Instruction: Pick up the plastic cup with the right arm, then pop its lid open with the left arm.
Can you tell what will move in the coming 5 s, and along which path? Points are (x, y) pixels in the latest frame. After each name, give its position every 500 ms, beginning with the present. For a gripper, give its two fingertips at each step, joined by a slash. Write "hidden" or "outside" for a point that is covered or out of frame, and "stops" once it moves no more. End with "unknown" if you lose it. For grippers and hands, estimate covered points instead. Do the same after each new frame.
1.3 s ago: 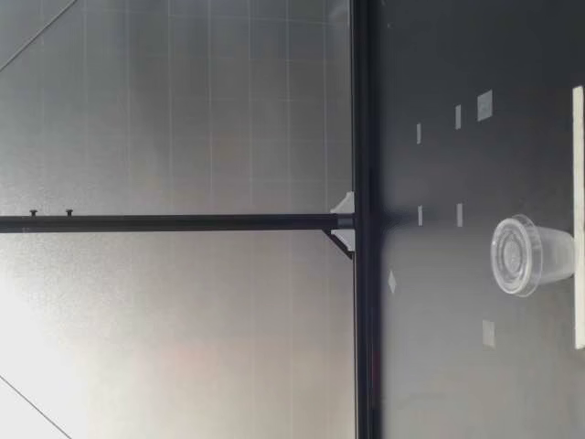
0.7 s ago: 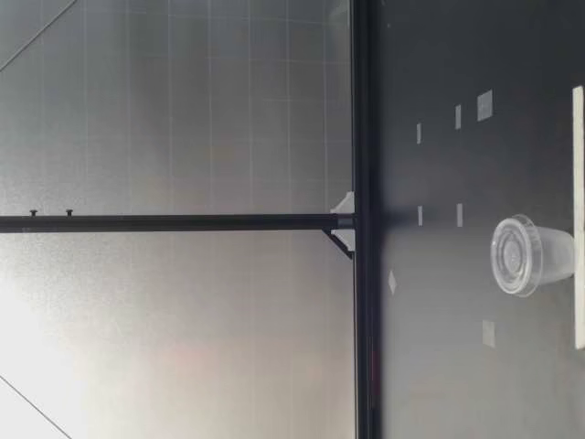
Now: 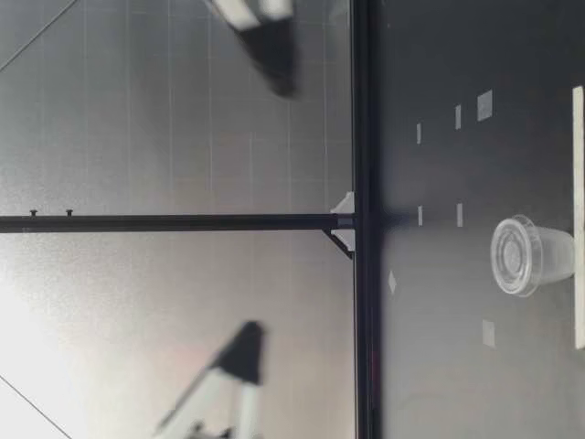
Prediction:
clear plastic cup: (535, 255) (535, 255) (535, 255) (535, 255) (536, 246) (537, 237) (538, 238) (540, 239) (492, 224) (248, 146) (228, 200)
clear plastic lid: (516, 255) (516, 255) (516, 256) (516, 256) (524, 257) (533, 259) (534, 259) (535, 260) (483, 243) (221, 153) (196, 208)
left gripper: (256, 323)/(250, 322) (332, 312)/(325, 309) (408, 301)/(399, 296) (484, 290)/(473, 283) (505, 284)/(495, 276) (527, 277)/(516, 269) (512, 282)/(502, 275) (497, 288)/(487, 281) (432, 300)/(440, 292) (169, 343)/(261, 322) (126, 291)/(243, 273)
right gripper: (287, 96)/(291, 92) (382, 145)/(376, 136) (478, 194)/(461, 179) (573, 243)/(547, 222) (577, 249)/(550, 229) (580, 255)/(553, 235) (580, 253)/(553, 234) (580, 251)/(553, 234) (527, 234)/(506, 223) (264, 156)/(273, 172) (247, 214)/(256, 228)

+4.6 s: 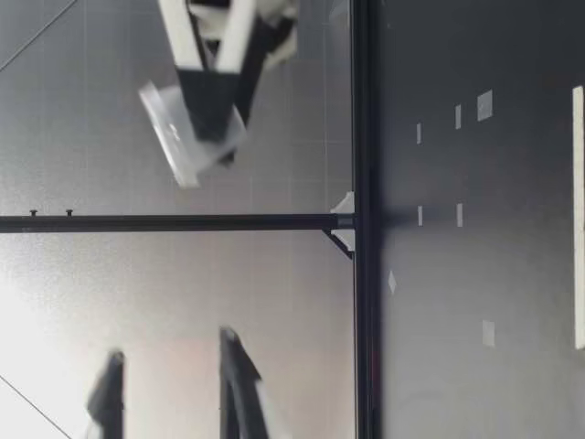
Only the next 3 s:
clear plastic cup: (199, 131) (235, 218) (377, 181) (101, 134) (136, 137) stops
clear plastic lid: (168, 135) (203, 226) (307, 59) hidden hidden hidden hidden
left gripper: (117, 351)/(226, 328) (128, 276)/(248, 260) (0, 302)/(115, 273) (126, 359)/(170, 316) (229, 365)/(219, 324) stops
right gripper: (211, 141)/(227, 162) (256, 232)/(263, 245) (423, 192)/(411, 204) (113, 158)/(135, 185) (150, 163)/(169, 190) stops

